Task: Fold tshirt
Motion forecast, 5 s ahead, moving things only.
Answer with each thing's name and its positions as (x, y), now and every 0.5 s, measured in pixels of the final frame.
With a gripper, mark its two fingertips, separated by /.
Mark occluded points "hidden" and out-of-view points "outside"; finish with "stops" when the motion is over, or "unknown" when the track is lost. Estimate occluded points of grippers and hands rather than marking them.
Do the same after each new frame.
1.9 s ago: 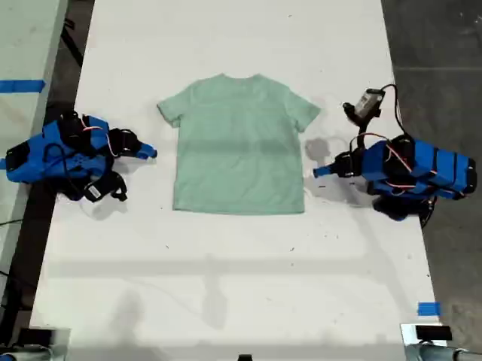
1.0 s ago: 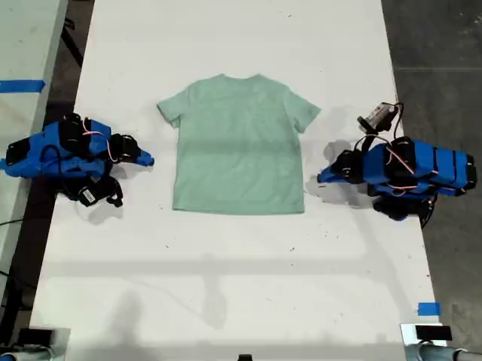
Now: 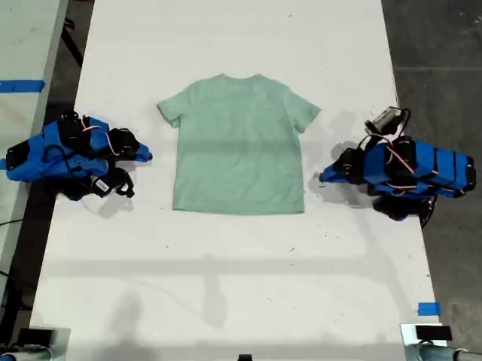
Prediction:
left gripper: (151, 156)/(148, 158) (144, 137)/(140, 139) (137, 117)/(131, 120) (143, 91)/(137, 98) (146, 82)/(140, 91) stops
right gripper: (320, 178)/(323, 180) (323, 156)/(327, 158) (327, 135)/(331, 136) (314, 100)/(327, 103) (305, 87)/(326, 91) (300, 94)/(324, 96) (302, 109)/(317, 108) (308, 102)/(313, 100) (295, 94)/(298, 93) (260, 105)/(264, 104) (241, 113)/(252, 113)

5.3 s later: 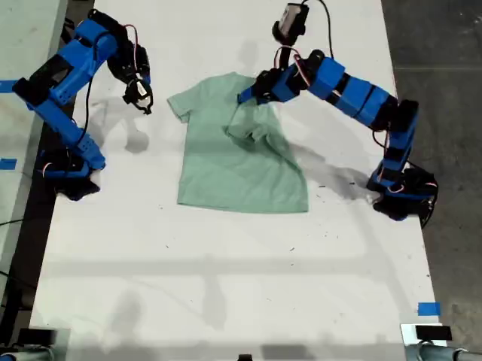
mint green t-shirt: (237, 147) (237, 147) (237, 147) (232, 145) (223, 141) (224, 142) (227, 144) stops
left gripper: (149, 83)/(142, 91) (174, 81)/(150, 90) (192, 89)/(161, 96) (189, 104)/(172, 107) (172, 103)/(170, 104) (187, 89)/(184, 90) (217, 106)/(214, 107) (215, 101)/(193, 101) (204, 107)/(175, 107) (192, 127)/(168, 125) (182, 142)/(163, 140)
right gripper: (239, 100)/(259, 103) (264, 102)/(279, 104) (283, 104)/(296, 105) (292, 106)/(306, 107) (297, 108)/(311, 110) (297, 111)/(310, 113) (297, 112)/(311, 115) (294, 116)/(311, 119) (288, 129)/(307, 129) (282, 148)/(303, 144) (277, 164)/(298, 158)

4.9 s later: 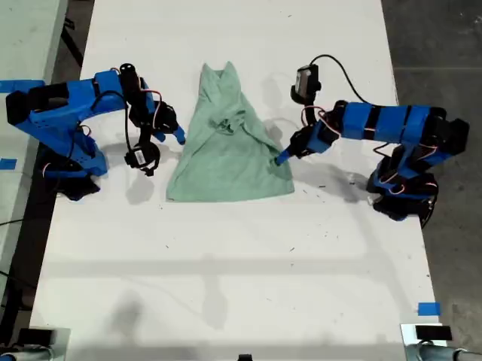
mint green t-shirt: (227, 145) (227, 145) (235, 146) (240, 151) (232, 149) (232, 149) (232, 149) (232, 149) (232, 149) (229, 149) (227, 148)
left gripper: (182, 142)/(163, 140) (182, 142)/(163, 140) (181, 143)/(163, 140) (181, 145)/(163, 142) (181, 145)/(163, 142) (182, 146)/(164, 143) (184, 147)/(166, 144) (193, 155)/(174, 151) (206, 171)/(185, 165) (191, 174)/(184, 172) (188, 165)/(185, 165)
right gripper: (276, 162)/(299, 156) (278, 171)/(296, 165) (291, 168)/(294, 166) (288, 173)/(292, 171) (257, 178)/(264, 176) (256, 177)/(274, 174) (254, 175)/(285, 171) (272, 171)/(303, 169) (273, 171)/(304, 169) stops

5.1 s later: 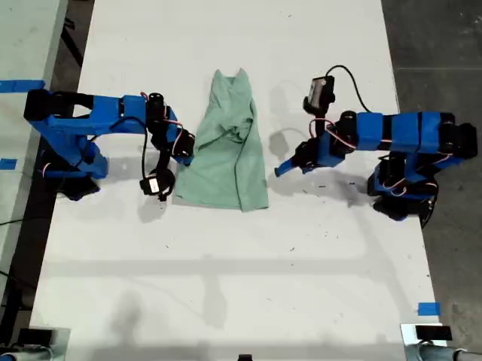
mint green t-shirt: (227, 148) (231, 145) (233, 145) (232, 145) (232, 145) (232, 145) (232, 145) (231, 145) (237, 173) (243, 157) (248, 131)
left gripper: (188, 163)/(185, 162) (215, 162)/(212, 162) (236, 174)/(218, 167) (212, 164)/(179, 157) (214, 175)/(186, 168) (217, 185)/(193, 179) (217, 194)/(200, 189) (208, 193)/(204, 192) (203, 213)/(200, 212) (211, 180)/(208, 180) (222, 135)/(219, 135)
right gripper: (276, 174)/(304, 172) (277, 173)/(305, 172) (279, 174)/(307, 173) (279, 174)/(307, 173) (267, 184)/(292, 181) (254, 193)/(278, 189) (246, 201)/(265, 195) (254, 200)/(258, 199) (263, 222)/(266, 220) (269, 186)/(273, 184) (275, 135)/(279, 134)

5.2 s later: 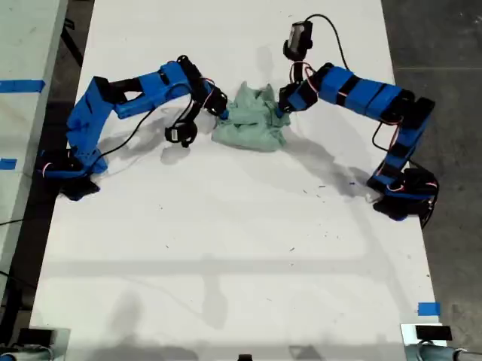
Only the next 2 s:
left gripper: (226, 117)/(223, 117) (200, 132)/(196, 131) (175, 147)/(169, 145) (156, 169)/(152, 169) (156, 174)/(153, 175)
right gripper: (278, 114)/(282, 114) (290, 136)/(297, 136) (302, 157)/(313, 159) (316, 179)/(321, 180) (317, 174)/(320, 176)

